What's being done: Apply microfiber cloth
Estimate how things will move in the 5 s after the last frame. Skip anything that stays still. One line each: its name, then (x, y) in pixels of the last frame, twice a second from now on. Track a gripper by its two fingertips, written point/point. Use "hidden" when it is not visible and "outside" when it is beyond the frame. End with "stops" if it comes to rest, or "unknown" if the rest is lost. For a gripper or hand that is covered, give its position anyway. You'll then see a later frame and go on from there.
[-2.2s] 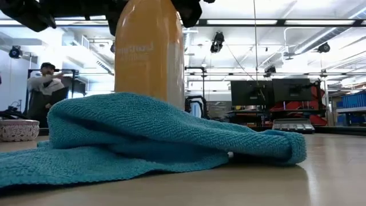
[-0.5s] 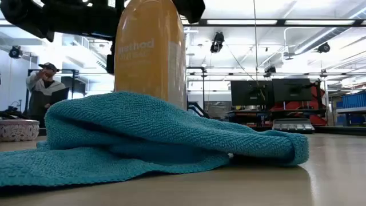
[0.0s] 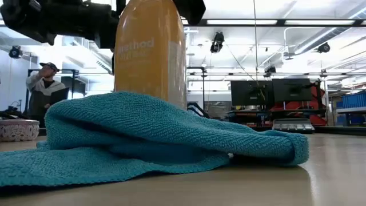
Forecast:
orange spray bottle: (150, 71) (150, 71) (150, 71) (150, 71) (151, 69) (159, 74) (171, 85) (184, 93) (190, 96) stops
phone in pink case: hidden hidden hidden hidden (137, 63) (129, 70) (121, 75) (119, 78) (121, 80) (123, 79) (125, 74)
left gripper: (162, 35)/(162, 39) (162, 39)/(162, 43) (160, 38)/(160, 42) (157, 40)/(157, 44) (147, 54)/(147, 59) (136, 66)/(136, 71) (134, 66)/(133, 72) (136, 62)/(134, 69) (138, 58)/(136, 65) (135, 53)/(135, 60) (138, 37)/(140, 42)
right gripper: (141, 0)/(146, 0) (140, 0)/(146, 0) (140, 0)/(146, 0) (140, 0)/(145, 0) (141, 2)/(151, 8) (147, 20)/(159, 28) (160, 48)/(168, 51) (170, 65)/(179, 65) (182, 75)/(185, 71) (194, 79)/(194, 75) (191, 68)/(193, 55)

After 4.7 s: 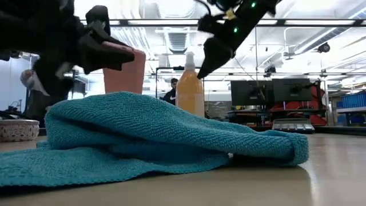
teal microfiber cloth: (140, 141) (140, 141) (140, 141) (140, 142) (136, 145) (133, 146) (146, 140) (161, 134) (168, 132) (171, 132) (171, 133)
phone in pink case: (124, 78) (125, 71) (123, 77) (111, 65) (102, 69) (118, 85) (141, 88) (158, 88) (162, 90) (164, 103) (159, 104)
left gripper: (134, 49)/(134, 57) (141, 29)/(143, 33) (145, 32)/(148, 34) (139, 19)/(142, 20) (133, 16)/(137, 17) (139, 36)/(143, 37) (153, 49)/(156, 50) (165, 58)/(168, 59) (167, 62)/(170, 63) (172, 75)/(174, 78) (162, 78)/(162, 83)
right gripper: (198, 78)/(200, 76) (187, 61)/(188, 42) (163, 88)/(160, 72) (159, 126)/(153, 117) (166, 144)/(161, 138) (174, 142)/(170, 139) (180, 132)/(175, 128) (186, 126)/(180, 120) (195, 127)/(190, 122) (207, 122)/(205, 118) (208, 121)/(206, 118)

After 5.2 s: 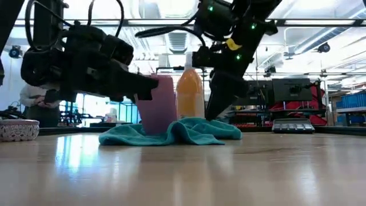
teal microfiber cloth: (172, 133) (172, 133) (172, 133) (172, 133) (172, 132) (171, 130) (166, 127) (162, 129) (160, 132) (160, 132) (164, 133)
phone in pink case: (157, 105) (140, 135) (139, 138) (139, 138) (139, 138) (139, 138) (139, 138) (138, 138) (131, 138) (132, 137) (134, 137)
left gripper: (158, 80)/(158, 85) (157, 124)/(156, 128) (130, 95)/(141, 111) (103, 108)/(112, 123) (110, 120)/(115, 134) (112, 126)/(117, 134) (112, 126)/(117, 134) (112, 126)/(117, 134) (111, 126)/(114, 134) stops
right gripper: (209, 121)/(206, 118) (216, 123)/(213, 121) (252, 121)/(231, 122) (250, 119)/(230, 125) (228, 126)/(223, 127) (212, 120)/(209, 119) (177, 104)/(173, 103) (149, 115)/(145, 111) (131, 126)/(127, 122) (140, 127)/(136, 123) (158, 126)/(155, 123)

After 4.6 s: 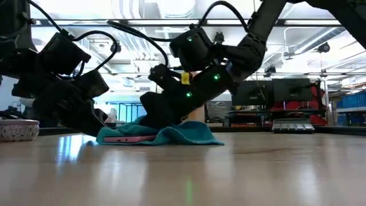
teal microfiber cloth: (161, 132) (165, 133) (168, 133) (168, 131) (165, 132) (166, 133) (169, 131) stops
right gripper: (143, 127)/(139, 124) (162, 126)/(159, 123) (175, 125)/(172, 121) (152, 124)/(148, 120) (148, 131)/(144, 127) (167, 131)/(163, 128) (188, 118)/(185, 115) (169, 114)/(166, 111) (151, 126)/(147, 123) (145, 127)/(142, 123) (140, 129)/(136, 124)

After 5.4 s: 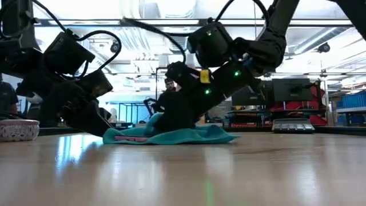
right gripper: (157, 129)/(153, 126) (143, 136)/(140, 132) (130, 136)/(126, 133) (124, 132)/(120, 129) (156, 131)/(152, 129) (180, 122)/(177, 120) (181, 121)/(178, 118) (154, 131)/(150, 128) (142, 136)/(138, 133) (142, 138)/(138, 135) (143, 132)/(139, 129)

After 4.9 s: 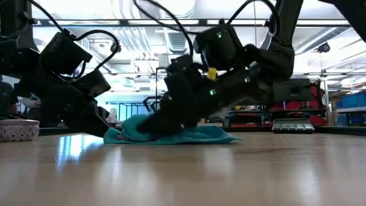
teal microfiber cloth: (169, 132) (169, 132) (171, 133) (181, 132) (185, 132) stops
phone in pink case: (142, 137) (142, 137) (144, 136) (153, 137) (154, 137) (154, 137) (154, 136) (153, 135) (151, 134) (151, 126) (151, 119)
left gripper: (112, 127)/(116, 136) (112, 127)/(116, 136) (112, 127)/(116, 136) (113, 128)/(118, 136) (115, 129)/(119, 136) (120, 129)/(123, 136) (127, 129)/(127, 136) stops
right gripper: (140, 132)/(136, 129) (155, 132)/(151, 128) (182, 136)/(178, 132) (206, 129)/(201, 124) (204, 111)/(201, 108) (193, 113)/(190, 109) (181, 134)/(179, 127) (178, 134)/(174, 127) (176, 135)/(169, 127) (165, 126)/(159, 116) (152, 119)/(147, 107)

